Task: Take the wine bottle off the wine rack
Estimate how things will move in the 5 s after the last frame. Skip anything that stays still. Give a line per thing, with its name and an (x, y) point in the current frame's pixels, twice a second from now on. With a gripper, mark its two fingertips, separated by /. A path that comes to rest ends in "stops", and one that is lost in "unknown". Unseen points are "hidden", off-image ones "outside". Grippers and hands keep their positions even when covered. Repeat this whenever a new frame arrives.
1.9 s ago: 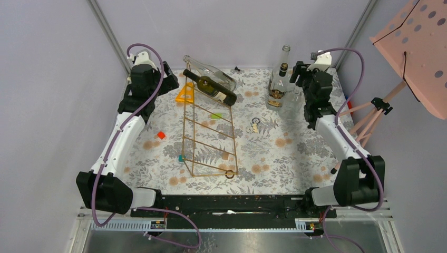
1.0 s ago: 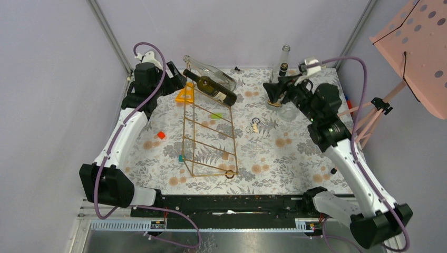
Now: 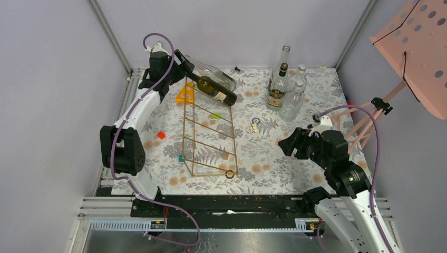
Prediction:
dark green wine bottle: (213, 89) (213, 89) (213, 89) (214, 89) (215, 88) (217, 87) (219, 87) (219, 87) (229, 89) (241, 92) (253, 95)
robot's left gripper: (180, 74)/(193, 65) (182, 72)/(193, 64) (182, 70)/(191, 63) (185, 68)/(192, 64) (187, 67)/(192, 64) (193, 63)/(198, 61) (201, 60)/(207, 58) (202, 64)/(212, 62) (205, 64)/(211, 62) (223, 62)/(229, 62) (255, 69)/(261, 71)
robot's right gripper: (279, 142)/(292, 143) (281, 145)/(295, 146) (282, 145)/(296, 146) (283, 146)/(296, 147) (283, 146)/(296, 148) (283, 147)/(296, 149) (283, 147)/(296, 149) (283, 147)/(296, 149) (284, 149)/(298, 150) (294, 144)/(311, 145) (302, 142)/(320, 143)

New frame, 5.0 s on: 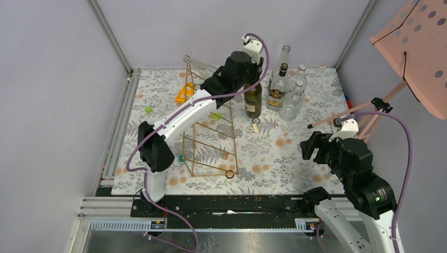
dark green wine bottle: (253, 95) (264, 98) (268, 98) (264, 96) (262, 95) (277, 110) (279, 111) (275, 101) stops
robot's left gripper: (254, 68)/(260, 70) (269, 77)/(275, 79) (277, 73)/(283, 76) (276, 75)/(281, 78) (272, 64)/(279, 68) (285, 79)/(290, 83) (287, 81)/(292, 84) (282, 71)/(288, 73) (277, 70)/(295, 78) (262, 42)/(286, 52) (203, 33)/(225, 30)

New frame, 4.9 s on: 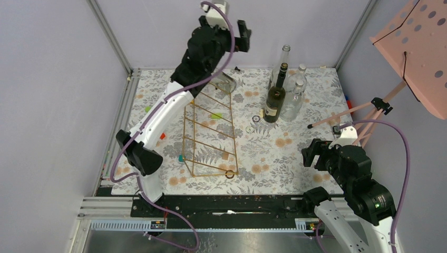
robot's left gripper: (225, 27)/(249, 30) (180, 40)/(199, 31) (178, 50)/(194, 38) (197, 57)/(212, 42) (196, 66)/(209, 50) (196, 68)/(209, 53) (193, 70)/(206, 55) (192, 69)/(204, 56) (192, 68)/(203, 55) (190, 66)/(200, 53) (189, 64)/(194, 58)

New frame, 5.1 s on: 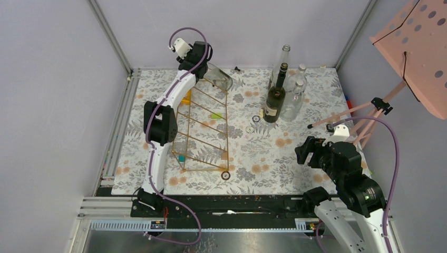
clear glass bottle with dark label: (211, 73) (212, 73) (220, 73) (227, 74) (237, 78) (246, 85) (252, 90) (258, 92) (260, 91) (260, 87) (257, 82)
robot's left gripper: (189, 63)/(194, 57) (190, 62)/(195, 57) (204, 55)/(210, 52) (220, 51)/(227, 51) (237, 55)/(244, 58) (249, 65)/(254, 69) (257, 70)/(261, 75) (265, 73)/(269, 78) (271, 72)/(275, 77) (264, 63)/(269, 68) (260, 63)/(265, 66)

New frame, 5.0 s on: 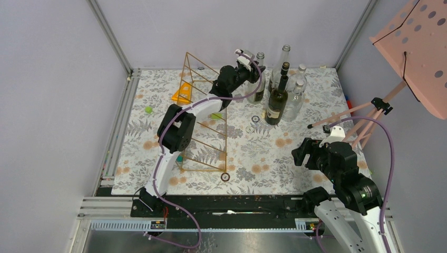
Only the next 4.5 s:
clear glass bottle with dark label: (257, 82) (261, 89) (263, 93) stops
robot's left gripper: (260, 62)/(265, 66) (264, 69)/(269, 73) (268, 74)/(273, 79) (266, 76)/(277, 85) (255, 74)/(271, 85) (225, 81)/(245, 86) (193, 110)/(215, 112) (171, 112)/(195, 111) (159, 113)/(184, 109) (157, 115)/(181, 110)
robot's right gripper: (293, 151)/(310, 152) (293, 151)/(310, 152) (293, 151)/(310, 152) (292, 151)/(309, 152) (291, 151)/(309, 151) (282, 147)/(302, 148) (286, 141)/(307, 144) (290, 129)/(311, 135) stops

